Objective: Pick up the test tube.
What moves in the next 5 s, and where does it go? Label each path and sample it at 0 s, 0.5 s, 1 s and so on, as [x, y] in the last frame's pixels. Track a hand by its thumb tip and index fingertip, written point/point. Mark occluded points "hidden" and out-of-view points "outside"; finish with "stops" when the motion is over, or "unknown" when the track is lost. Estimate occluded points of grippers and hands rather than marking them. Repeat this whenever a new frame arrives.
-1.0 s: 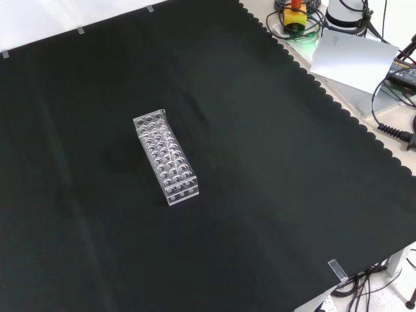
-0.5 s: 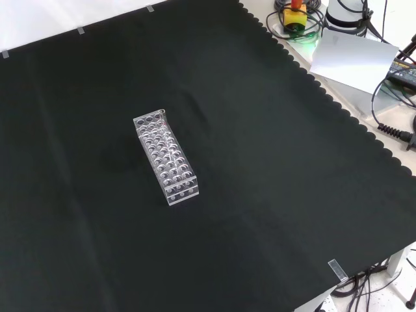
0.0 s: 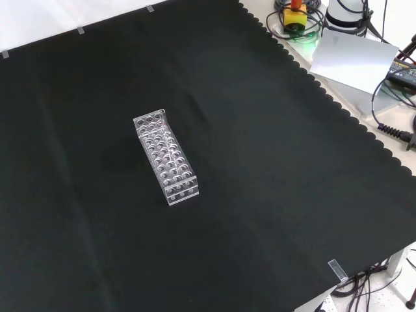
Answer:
white five-fingered robot hand: outside outside [204, 39]/[155, 36] [194, 74]/[146, 77] [188, 95]/[142, 99] [178, 106]/[136, 110] [174, 110]/[140, 114] [178, 114]/[148, 118] [180, 119]/[151, 122] [177, 125]/[153, 126] [171, 124]/[156, 124]

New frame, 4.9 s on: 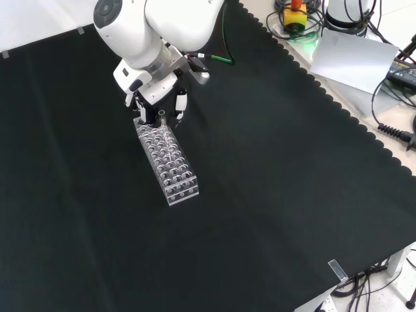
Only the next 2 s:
clear glass test tube: [164, 127] [162, 124] [161, 116] [159, 108] [158, 101]
white five-fingered robot hand: [172, 124]/[156, 125] [169, 123]/[155, 123] [167, 114]/[154, 113] [165, 106]/[152, 103] [163, 99]/[151, 95]

